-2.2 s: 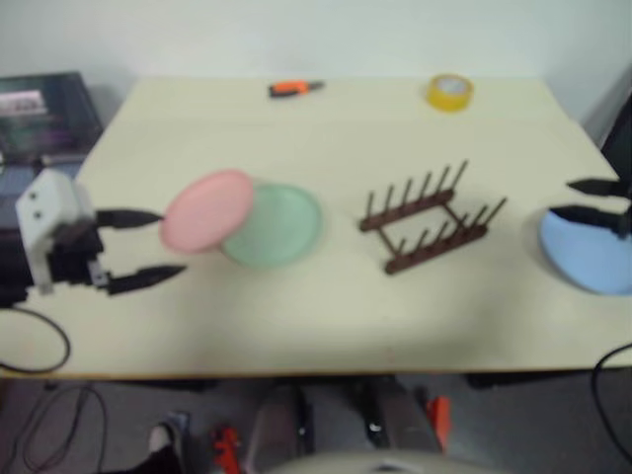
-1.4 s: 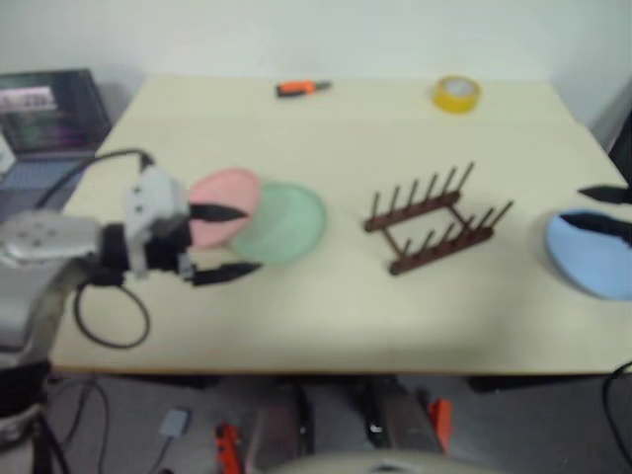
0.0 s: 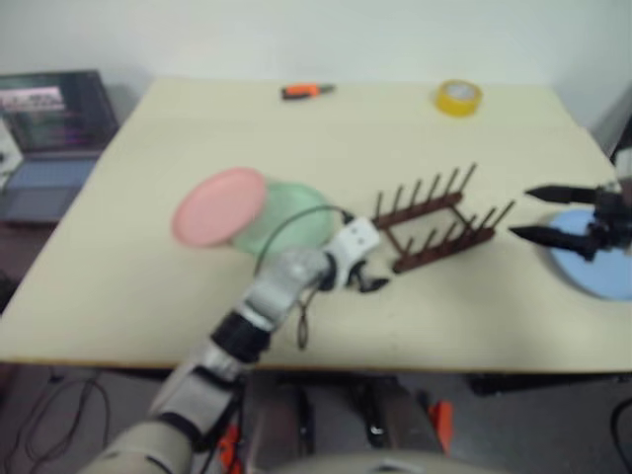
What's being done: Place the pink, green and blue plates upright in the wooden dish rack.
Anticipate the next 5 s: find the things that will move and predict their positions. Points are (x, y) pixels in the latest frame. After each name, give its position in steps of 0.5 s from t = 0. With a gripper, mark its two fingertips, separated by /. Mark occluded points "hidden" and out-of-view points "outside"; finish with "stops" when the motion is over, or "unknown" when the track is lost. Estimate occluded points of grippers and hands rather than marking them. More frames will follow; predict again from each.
wooden dish rack: (433, 227) (436, 227) (439, 230) (446, 237) (451, 241) (451, 241) (451, 241) (451, 241) (450, 240) (445, 235) (444, 221)
left gripper: (371, 250)/(390, 280) (391, 253)/(406, 276) (398, 257)/(408, 274) (398, 261)/(405, 276) (400, 260)/(406, 276) (392, 254)/(397, 274) (378, 244)/(380, 269) (384, 274)/(385, 280) (398, 275)/(399, 281) (402, 270)/(404, 276) (398, 251)/(400, 256)
right gripper: (523, 192)/(508, 229) (527, 194)/(508, 231) (531, 195)/(510, 231) (534, 195)/(513, 231) (539, 198)/(516, 234) (547, 213)/(527, 243) (554, 235)/(540, 254) (527, 286)/(525, 289) (502, 283)/(500, 286) (479, 266)/(477, 270) (464, 254)/(462, 257)

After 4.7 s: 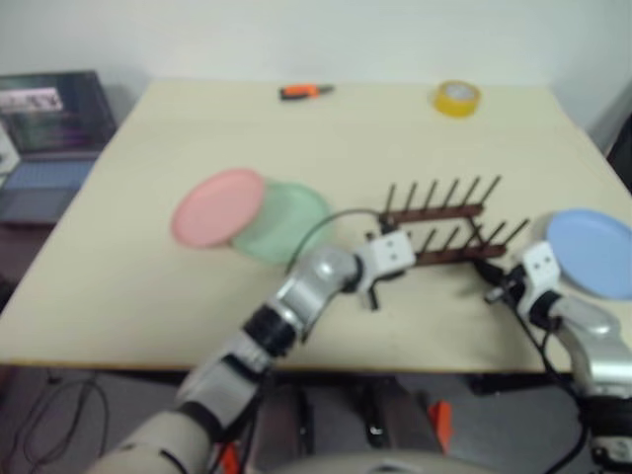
wooden dish rack: (443, 230) (445, 214) (446, 212) (447, 209) stops
left gripper: (404, 266)/(406, 272) (394, 241)/(397, 246) (390, 238)/(393, 243) (395, 244)/(398, 249) (397, 243)/(400, 248) (391, 234)/(395, 240) (371, 199)/(391, 229) (250, 151)/(271, 203) (209, 192)/(233, 234) (187, 220)/(210, 253) (199, 229)/(212, 249)
right gripper: (474, 259)/(472, 262) (458, 250)/(456, 254) (457, 255)/(455, 258) (472, 246)/(470, 249) (478, 242)/(475, 245) (492, 259)/(490, 263) (559, 238)/(535, 259) (543, 152)/(515, 204) (488, 164)/(468, 217) (454, 172)/(438, 225) (454, 175)/(436, 227)

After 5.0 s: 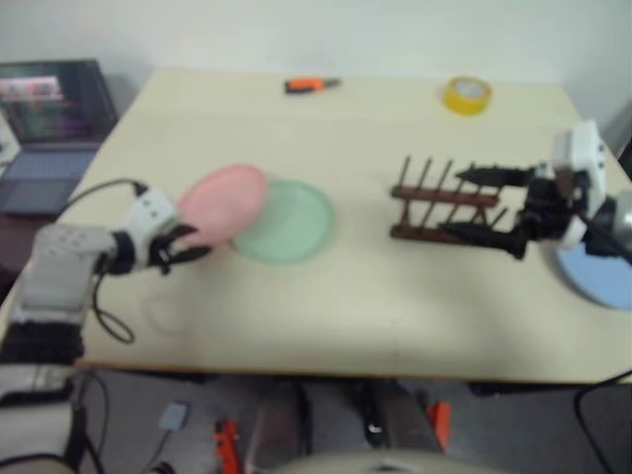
pink plate: (219, 207) (199, 191) (217, 193) (296, 185) (344, 192) (350, 198) (350, 197) (368, 159) (392, 112) (423, 60) (487, 49)
left gripper: (199, 229)/(212, 249) (203, 226)/(206, 230) (208, 226)/(211, 231) (254, 210)/(257, 216) (288, 210)/(291, 217) (293, 212)/(295, 219) (299, 189)/(297, 218) (283, 149)/(285, 192) (262, 106)/(270, 160) (226, 71)/(247, 130) (204, 94)/(232, 135)
right gripper: (454, 175)/(436, 227) (455, 178)/(438, 229) (446, 174)/(429, 227) (399, 181)/(397, 242) (356, 200)/(365, 262) (344, 230)/(352, 262) (351, 234)/(351, 247) (369, 192)/(365, 203) (390, 141)/(382, 152) (422, 80)/(413, 87) (492, 24)/(485, 28)

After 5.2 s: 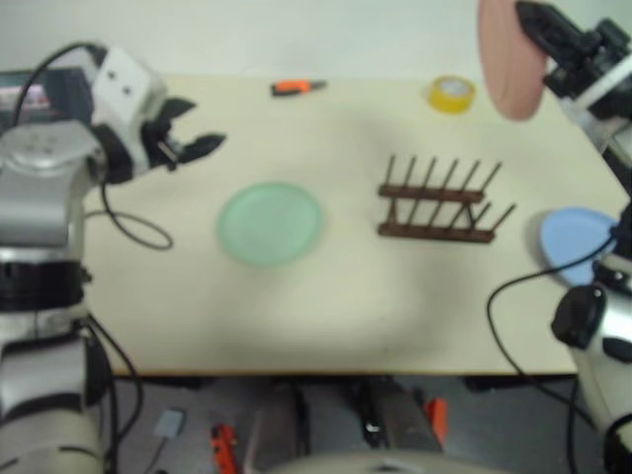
pink plate: (512, 44) (537, 79) (538, 109) (541, 122) (541, 133) (529, 154) (517, 177) stops
left gripper: (196, 104)/(226, 137) (199, 118)/(229, 147) (197, 125)/(226, 152) (195, 130)/(223, 156) (191, 132)/(221, 157) (191, 130)/(220, 155) (190, 128)/(220, 154) (189, 131)/(218, 157) (194, 148)/(221, 171) (205, 182)/(230, 198) (213, 201)/(231, 210)
right gripper: (519, 1)/(515, 4) (558, 27)/(553, 30) (561, 60)/(556, 63) (569, 75)/(564, 78) (572, 88)/(567, 91) (560, 107)/(556, 110) (555, 123)/(546, 124) (559, 133)/(528, 135) (560, 135)/(520, 152) (546, 106)/(513, 143) (472, 112)/(443, 160)

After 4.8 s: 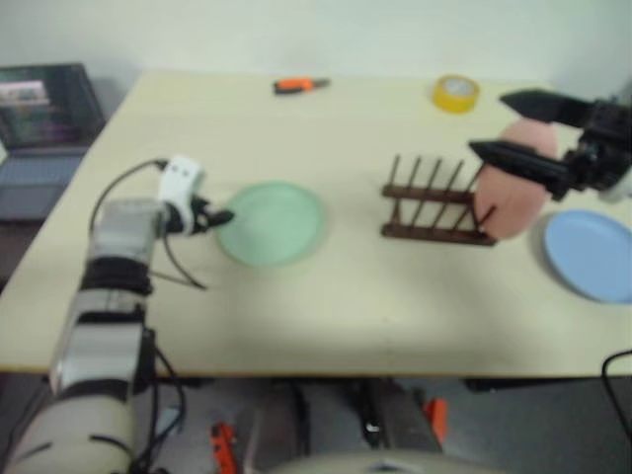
green plate: (271, 223) (262, 220) (256, 130) (292, 114) (299, 119) (301, 116) (304, 105) (313, 81) (424, 51) (465, 67) (471, 110)
left gripper: (210, 202)/(235, 215) (218, 198)/(225, 203) (205, 103)/(209, 107) (239, 81)/(243, 86) (247, 84)/(251, 88) (242, 76)/(250, 84) (212, 34)/(241, 58) (159, 0)/(212, 28) (195, 103)/(230, 146) (220, 118)/(252, 160) (226, 126)/(258, 167)
right gripper: (499, 98)/(468, 144) (432, 133)/(405, 183) (329, 152)/(313, 201) (294, 164)/(287, 209) (293, 175)/(291, 189) (298, 174)/(295, 181) (298, 162)/(295, 168) (302, 139)/(299, 144) (415, 58)/(410, 62) (478, 50)/(474, 53) (484, 86)/(480, 89)

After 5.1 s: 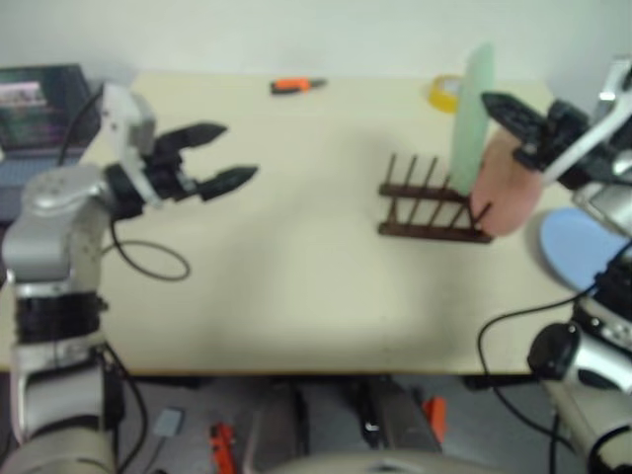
green plate: (472, 118) (473, 115) (471, 129) (470, 146) (470, 155) (467, 164) (464, 169) (461, 172) stops
left gripper: (227, 127)/(259, 168) (227, 127)/(259, 169) (231, 133)/(262, 173) (230, 134)/(261, 174) (231, 136)/(262, 176) (232, 138)/(262, 177) (231, 139)/(261, 177) (232, 142)/(262, 180) (237, 148)/(266, 187) (272, 168)/(295, 209) (310, 184)/(328, 229)
right gripper: (485, 93)/(481, 96) (493, 85)/(489, 88) (490, 102)/(486, 105) (491, 120)/(487, 123) (488, 127)/(484, 130) (482, 129)/(477, 132) (484, 135)/(465, 141) (498, 137)/(458, 153) (512, 118)/(469, 152) (540, 137)/(498, 175) (561, 159)/(516, 196)

